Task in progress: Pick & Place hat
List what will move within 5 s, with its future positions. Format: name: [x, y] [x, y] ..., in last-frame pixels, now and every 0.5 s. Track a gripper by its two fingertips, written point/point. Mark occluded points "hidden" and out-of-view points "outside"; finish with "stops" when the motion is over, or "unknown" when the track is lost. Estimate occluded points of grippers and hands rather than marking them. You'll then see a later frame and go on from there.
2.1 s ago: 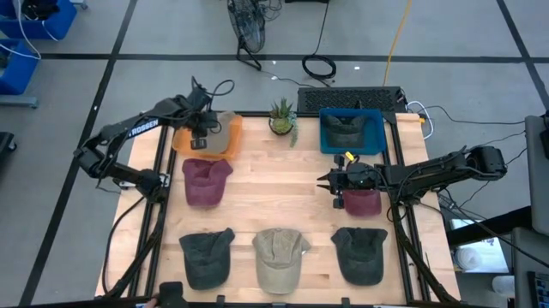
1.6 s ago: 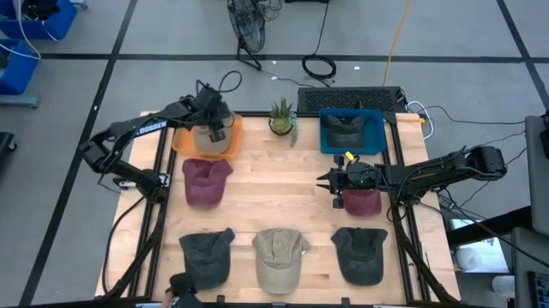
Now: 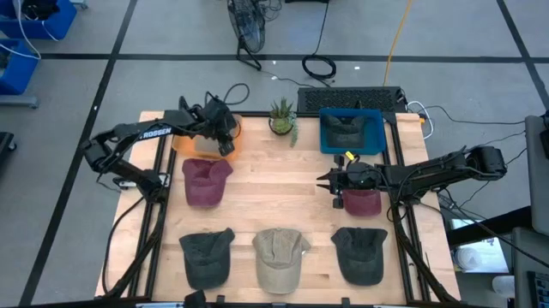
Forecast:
robot's left gripper: [231, 133]/[233, 140] [226, 134]/[229, 141] [233, 132]/[236, 140] [241, 142]/[243, 150] [240, 157]/[241, 165] [238, 161]/[238, 169] [234, 169]/[234, 178] [233, 169]/[233, 182] [231, 167]/[231, 177] [231, 168]/[232, 176] [226, 157]/[227, 166]

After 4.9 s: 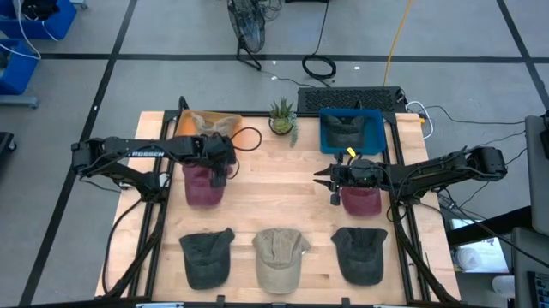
robot's left gripper: [227, 159]/[228, 168] [223, 153]/[224, 161] [226, 148]/[226, 153] [226, 146]/[226, 149] [225, 148]/[226, 150] [225, 150]/[225, 153] [224, 149]/[226, 154] [224, 149]/[226, 160] [217, 145]/[221, 157] [226, 165]/[228, 177] [264, 193]/[261, 206]

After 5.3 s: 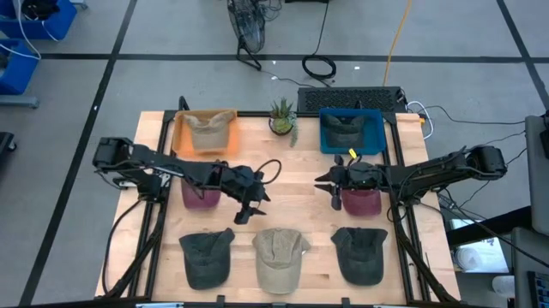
robot's left gripper: [271, 202]/[266, 215] [278, 204]/[273, 217] [281, 205]/[278, 218] [284, 207]/[283, 221] [282, 211]/[282, 226] [282, 219]/[281, 234] [282, 214]/[282, 230] [282, 215]/[282, 230] [282, 215]/[282, 230] [286, 234]/[284, 249] [278, 240]/[277, 255]
robot's right gripper: [313, 184]/[314, 180] [314, 174]/[315, 170] [314, 171]/[316, 168] [314, 192]/[314, 188] [319, 212]/[318, 208] stops

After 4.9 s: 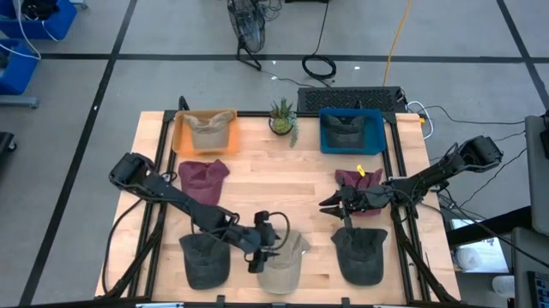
beige cap: [280, 260] [280, 260] [280, 260] [280, 259] [280, 258] [280, 256] [279, 253] [277, 247] [261, 215] [234, 172] [218, 148]
robot's left gripper: [281, 240]/[279, 255] [274, 255]/[271, 269] [277, 253]/[275, 268] [276, 255]/[276, 262] [276, 255]/[275, 261] [276, 253]/[275, 259] [275, 252]/[275, 253] [275, 251]/[275, 252] [261, 218]/[261, 219] [232, 170]/[232, 170] [209, 142]/[209, 143]

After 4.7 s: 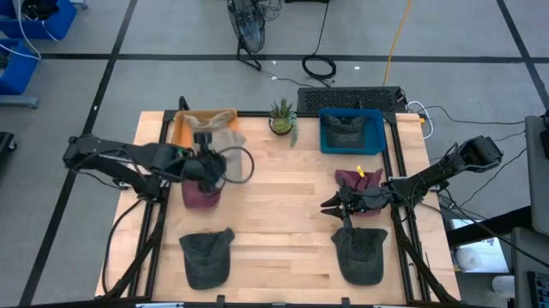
beige cap: [221, 156] [217, 143] [212, 131] [210, 131] [210, 131] [210, 131] [211, 132] [212, 134] stops
robot's left gripper: [222, 156]/[222, 156] [207, 138]/[207, 138] [211, 127]/[211, 127] [208, 127]/[208, 127] [204, 123]/[205, 124] [202, 121]/[204, 125] [204, 117]/[208, 120] [201, 124]/[204, 127] [203, 127]/[207, 130] [213, 117]/[217, 120] [201, 122]/[204, 125]
robot's right gripper: [320, 211]/[320, 207] [320, 211]/[320, 207] [320, 211]/[320, 207] [320, 205]/[320, 201] [320, 205]/[320, 201] [320, 208]/[321, 204] [320, 208]/[320, 204] [320, 206]/[320, 202] [319, 206]/[319, 202] [319, 205]/[319, 201] [317, 197]/[317, 193]

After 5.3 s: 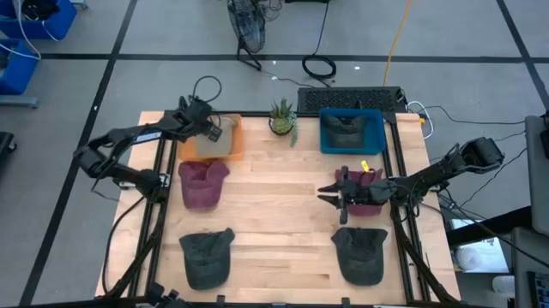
robot's left gripper: [205, 120]/[209, 123] [225, 112]/[228, 115] [240, 118]/[240, 123] [238, 117]/[238, 123] [238, 120]/[238, 125] [240, 124]/[240, 129] [247, 121]/[247, 127] [252, 124]/[252, 130] stops
robot's right gripper: [317, 194]/[317, 190] [316, 187]/[317, 183] [342, 183]/[343, 179] [361, 192]/[363, 184] [357, 224]/[359, 215] [363, 254]/[364, 243] [367, 263]/[367, 250] [369, 261]/[368, 249] [365, 253]/[365, 252] [358, 234]/[358, 234] [354, 256]/[354, 246]

